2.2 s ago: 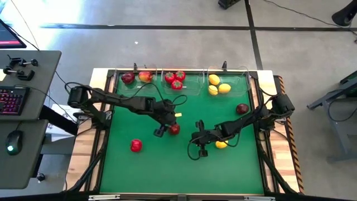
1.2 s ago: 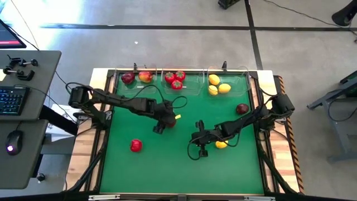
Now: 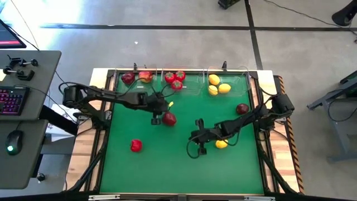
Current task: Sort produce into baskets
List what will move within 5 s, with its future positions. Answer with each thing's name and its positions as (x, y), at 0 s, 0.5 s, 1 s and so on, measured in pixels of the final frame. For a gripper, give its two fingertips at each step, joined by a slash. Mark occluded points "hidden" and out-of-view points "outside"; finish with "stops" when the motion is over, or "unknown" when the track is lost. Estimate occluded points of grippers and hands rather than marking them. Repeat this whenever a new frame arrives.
dark red apple: (169, 119) (168, 121) (167, 122) (166, 124) (165, 130) stops
robot's left gripper: (165, 110)/(165, 111) (164, 112)/(164, 113) (166, 107)/(166, 107) (166, 112)/(166, 112) (166, 111)/(166, 111) (162, 125)/(162, 125) (158, 127)/(158, 127) (158, 125)/(158, 126) (158, 126)/(158, 126) (162, 121)/(162, 121) (163, 124)/(163, 124)
robot's right gripper: (189, 139)/(189, 139) (185, 134)/(185, 134) (177, 127)/(177, 127) (173, 123)/(173, 123) (175, 128)/(175, 128) (173, 133)/(173, 133) (174, 131)/(174, 131) (175, 131)/(176, 124) (176, 133)/(177, 128) (172, 139)/(172, 138) (169, 139)/(169, 139)

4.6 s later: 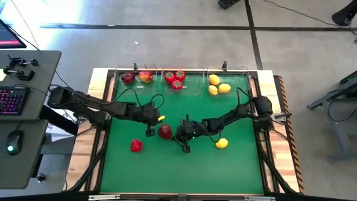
robot's left gripper: (162, 122)/(162, 122) (163, 125)/(163, 125) (161, 126)/(161, 126) (161, 125)/(161, 125) (161, 120)/(161, 121) (158, 118)/(157, 122) (156, 116)/(156, 122) (156, 119)/(155, 126) (157, 119)/(157, 128) (161, 117)/(160, 127) (164, 119)/(162, 129)
robot's right gripper: (171, 139)/(171, 139) (168, 138)/(168, 138) (167, 136)/(167, 136) (166, 132)/(166, 132) (167, 126)/(167, 126) (167, 123)/(167, 123) (166, 121)/(166, 121) (166, 120)/(166, 120) (172, 121)/(172, 121) (176, 125)/(176, 125) (177, 127)/(177, 127)

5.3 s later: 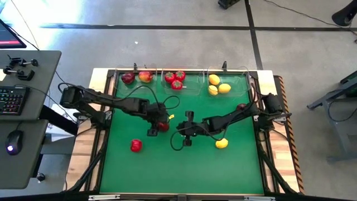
dark red apple: (163, 126) (161, 122) (151, 103) (141, 82) (139, 80) (139, 81) (139, 82) (140, 84) (142, 86) (146, 86) (146, 86)
robot's left gripper: (164, 119)/(162, 128) (162, 119)/(160, 128) (150, 97)/(151, 106) (136, 76)/(140, 83) (140, 75)/(144, 80) (141, 77)/(145, 83) (141, 79)/(145, 85) (139, 77)/(144, 83) (143, 78)/(147, 86) (143, 74)/(147, 80) (156, 85)/(156, 85)

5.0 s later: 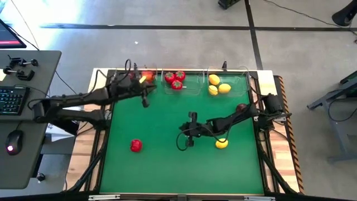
yellow lemon: (221, 143) (221, 143) hidden hidden hidden hidden hidden hidden hidden (226, 79) (226, 79)
robot's left gripper: (156, 85)/(156, 85) (158, 97)/(158, 98) (158, 100)/(158, 100) (159, 101)/(159, 102) stops
robot's right gripper: (179, 128)/(179, 128) (193, 133)/(193, 133) (214, 144)/(214, 140) (220, 148)/(221, 136) (222, 150)/(220, 138) (220, 150)/(218, 140) (214, 145)/(213, 138) (209, 100)/(211, 94) (221, 77)/(224, 72) (224, 80)/(227, 75) (224, 82)/(226, 77)

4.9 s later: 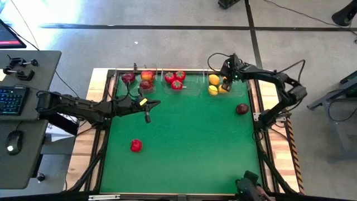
robot's left gripper: (160, 102)/(160, 102) (160, 102)/(160, 102) (160, 102)/(160, 102) (160, 102)/(160, 102) (161, 114)/(161, 114) (139, 142)/(139, 142) (127, 145)/(127, 148) (131, 146)/(132, 152) (129, 144)/(130, 150) (129, 142)/(129, 142) (132, 134)/(132, 134)
robot's right gripper: (224, 81)/(226, 76) (222, 81)/(226, 75) (224, 80)/(228, 72) (225, 78)/(231, 71) (214, 99)/(214, 98) (210, 109)/(210, 109) stops

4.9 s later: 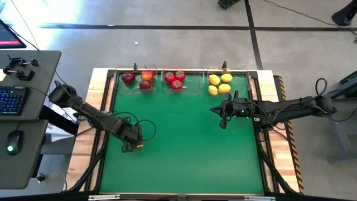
bright red tomato: hidden (132, 143) hidden hidden hidden (118, 144) (117, 143) (118, 143) hidden hidden hidden
robot's left gripper: (131, 137)/(131, 137) (138, 129)/(138, 129) (137, 135)/(137, 138) (133, 137)/(132, 143) (129, 136)/(131, 145) (125, 135)/(128, 145) (125, 136)/(126, 146) (121, 137)/(122, 147) (116, 137)/(116, 144) stops

